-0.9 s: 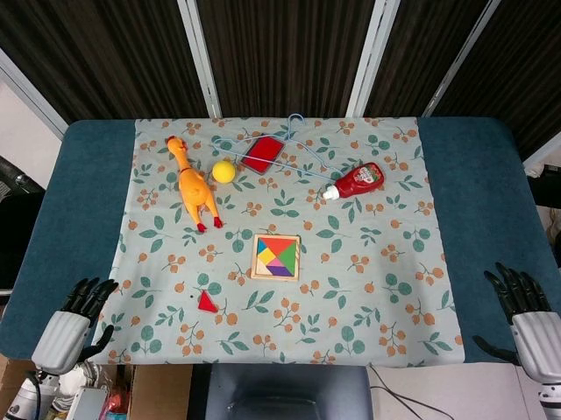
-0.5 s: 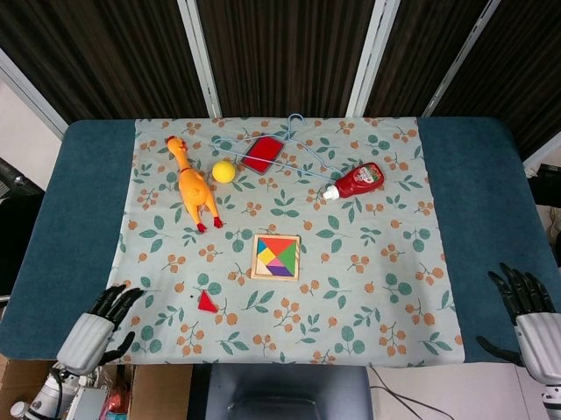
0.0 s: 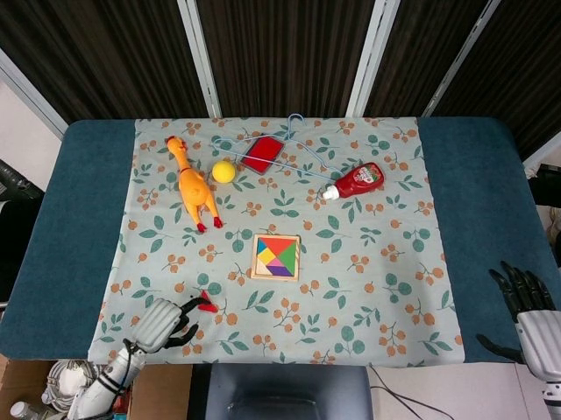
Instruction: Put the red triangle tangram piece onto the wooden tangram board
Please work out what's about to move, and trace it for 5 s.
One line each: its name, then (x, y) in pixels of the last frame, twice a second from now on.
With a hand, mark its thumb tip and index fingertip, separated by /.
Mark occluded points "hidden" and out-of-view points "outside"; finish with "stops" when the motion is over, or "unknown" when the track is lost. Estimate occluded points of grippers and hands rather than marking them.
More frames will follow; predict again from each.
red triangle tangram piece: (207, 303) (207, 303) (208, 303) (208, 304) (211, 300) (224, 286) (246, 277) (258, 271) (264, 270) stops
left robot hand: (196, 325)/(210, 303) (214, 314)/(226, 294) (210, 313)/(220, 296) (209, 312)/(216, 300) (213, 307)/(218, 298) (226, 293)/(231, 284) (249, 284)/(253, 275) (261, 278)/(264, 268) (266, 277)/(270, 268) stops
right robot hand: (478, 335)/(489, 270) (477, 337)/(489, 271) (477, 337)/(489, 271) (477, 337)/(489, 271) (476, 338)/(487, 272) (476, 339)/(486, 272) (477, 340)/(488, 273) (480, 341)/(491, 274) (483, 342)/(496, 275) stops

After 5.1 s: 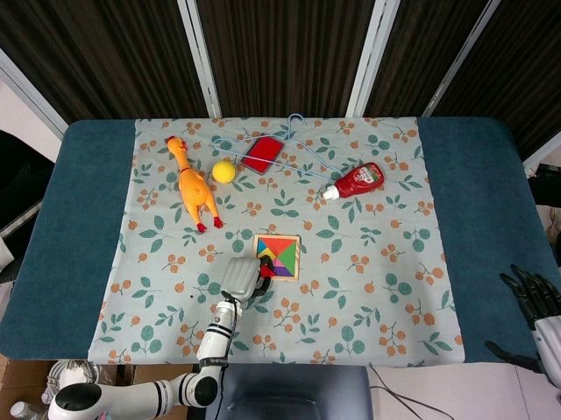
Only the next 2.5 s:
left robot hand: (268, 278)/(273, 269) (268, 278)/(273, 269) (268, 280)/(273, 267) (265, 283)/(269, 271) (260, 285)/(265, 273) (256, 288)/(262, 271)

